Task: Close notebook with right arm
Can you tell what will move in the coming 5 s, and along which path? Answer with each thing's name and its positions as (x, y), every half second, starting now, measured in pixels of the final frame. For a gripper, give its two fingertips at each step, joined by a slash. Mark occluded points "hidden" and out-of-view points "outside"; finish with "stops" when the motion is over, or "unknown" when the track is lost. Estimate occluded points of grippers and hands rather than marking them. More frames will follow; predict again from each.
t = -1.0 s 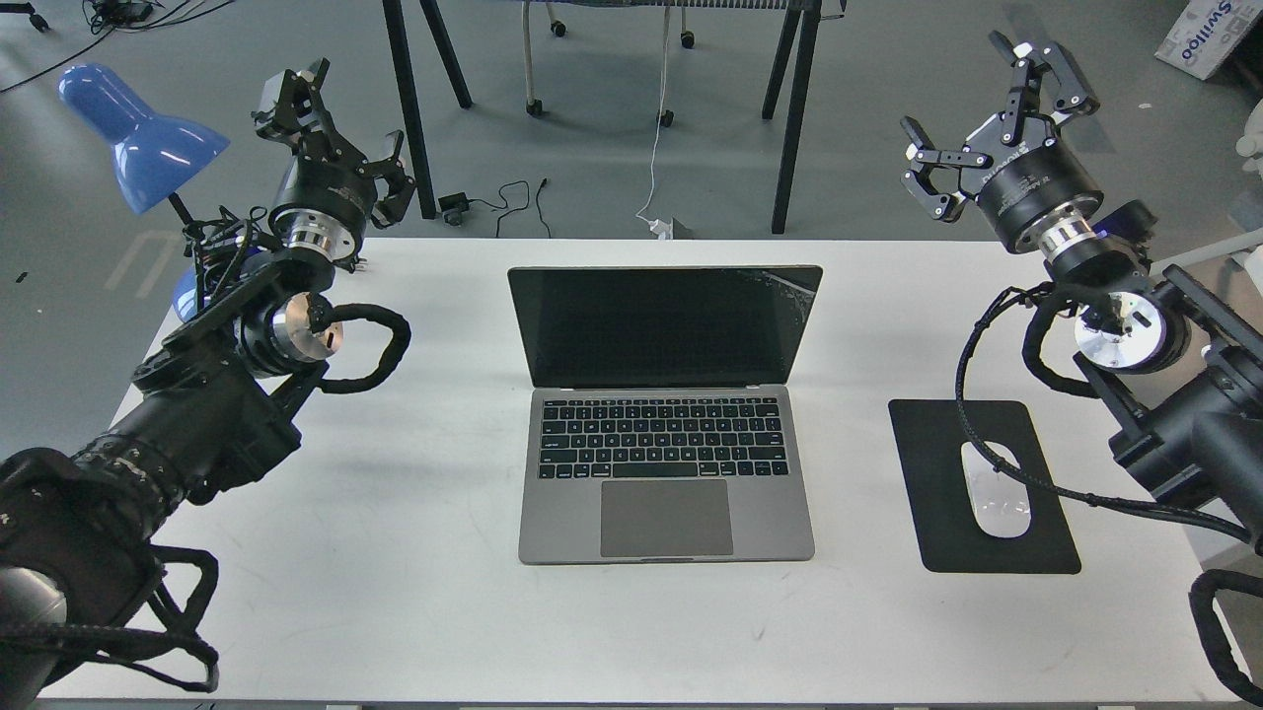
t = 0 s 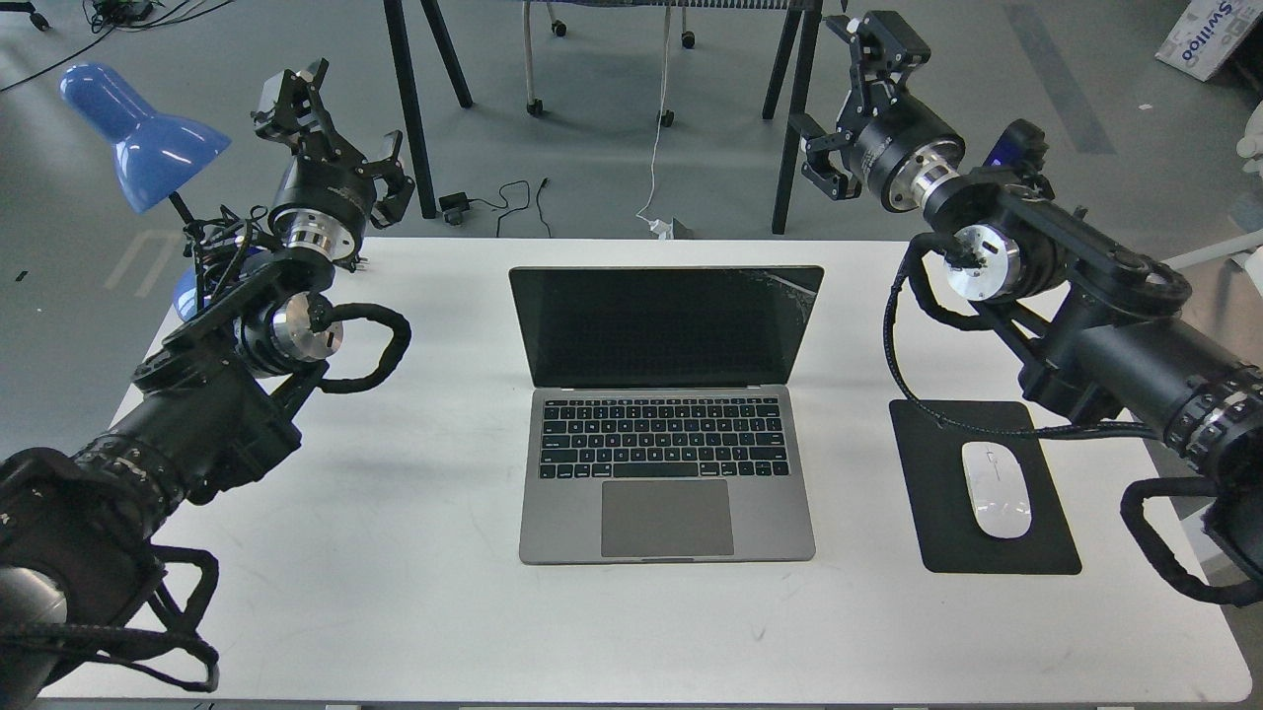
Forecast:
grey laptop: (665, 414) (665, 414) (665, 414) (665, 414) (666, 423) (666, 436) (667, 446) (667, 472) stops
robot's right gripper: (833, 22)/(798, 112) (793, 25)/(774, 113) (749, 67)/(746, 149) (712, 115)/(725, 190) (679, 132)/(695, 207) (653, 162)/(673, 238) (668, 207)/(691, 281) (650, 276)/(681, 344) (629, 369)/(673, 425) (632, 477)/(682, 525) (658, 494)/(706, 543)

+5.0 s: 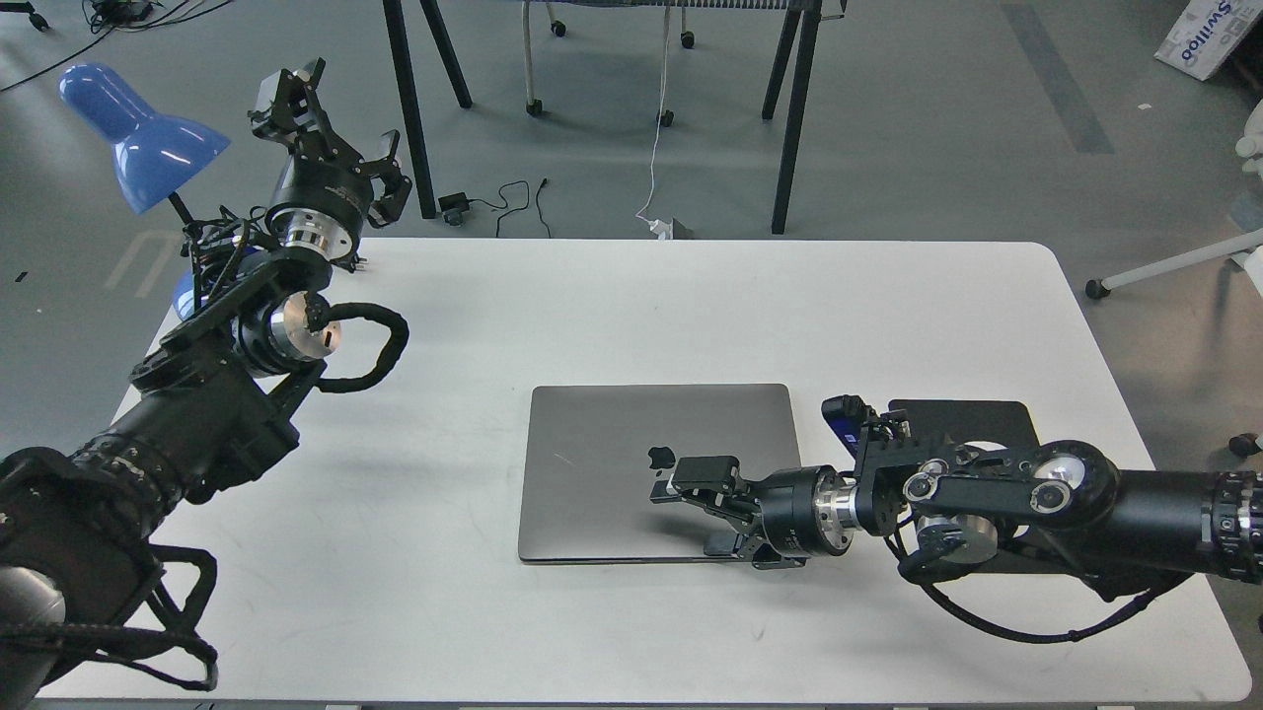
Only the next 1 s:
robot's right gripper: (658, 494)/(706, 543) (672, 255)/(698, 322) outside/(866, 77)

